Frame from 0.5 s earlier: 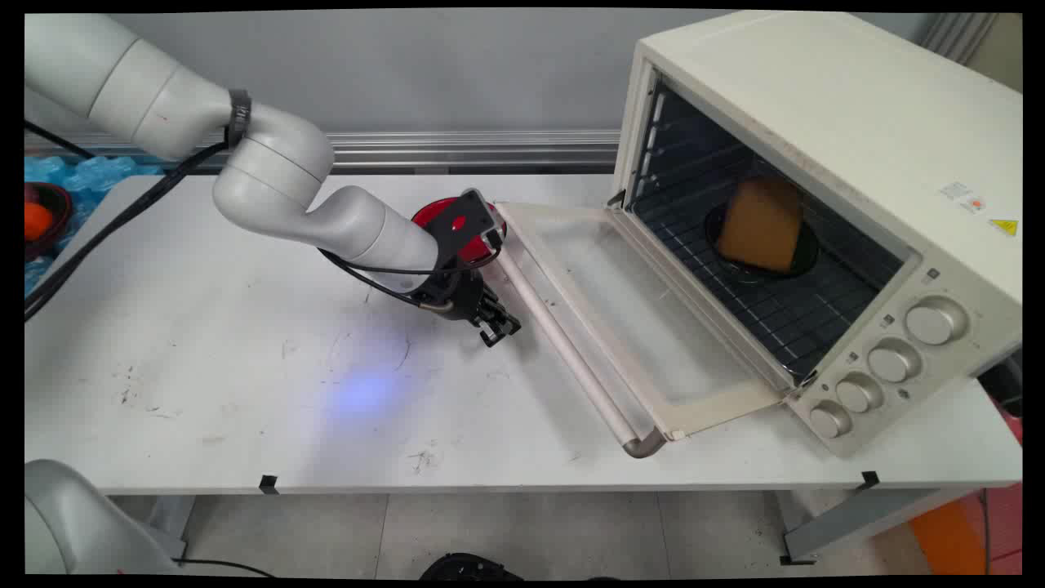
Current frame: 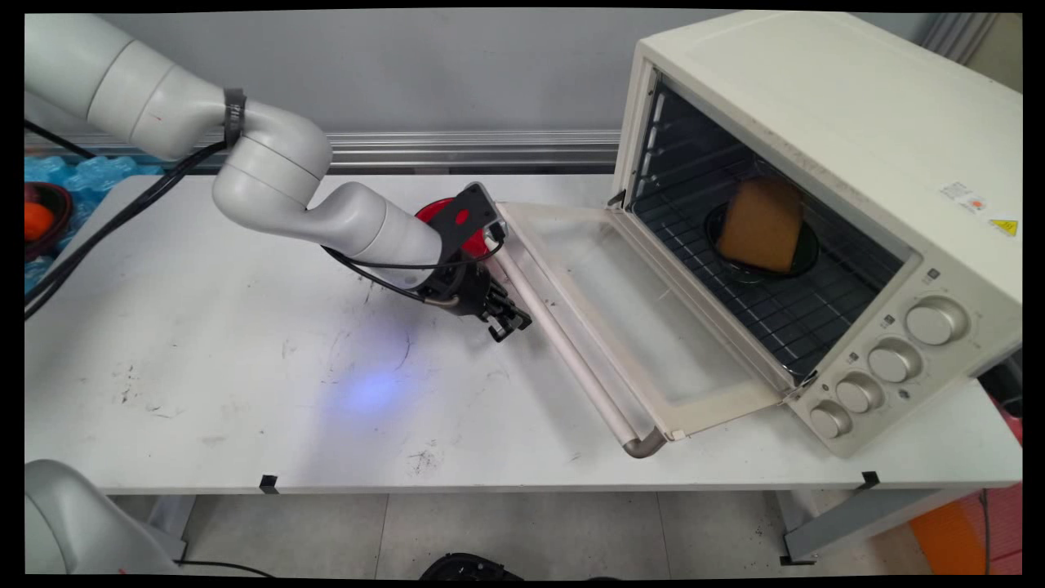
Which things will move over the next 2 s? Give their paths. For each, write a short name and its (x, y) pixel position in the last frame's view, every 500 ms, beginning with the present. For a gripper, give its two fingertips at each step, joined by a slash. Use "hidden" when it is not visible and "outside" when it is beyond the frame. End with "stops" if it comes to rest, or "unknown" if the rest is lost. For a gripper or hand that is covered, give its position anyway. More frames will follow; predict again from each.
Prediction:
glass toaster oven door: (633, 317) (635, 312) (643, 298) (656, 281) (679, 255)
black robot gripper: (500, 340)/(529, 322) (514, 330)/(540, 314) (526, 314)/(552, 298) (544, 292)/(570, 276) (576, 252)/(604, 235)

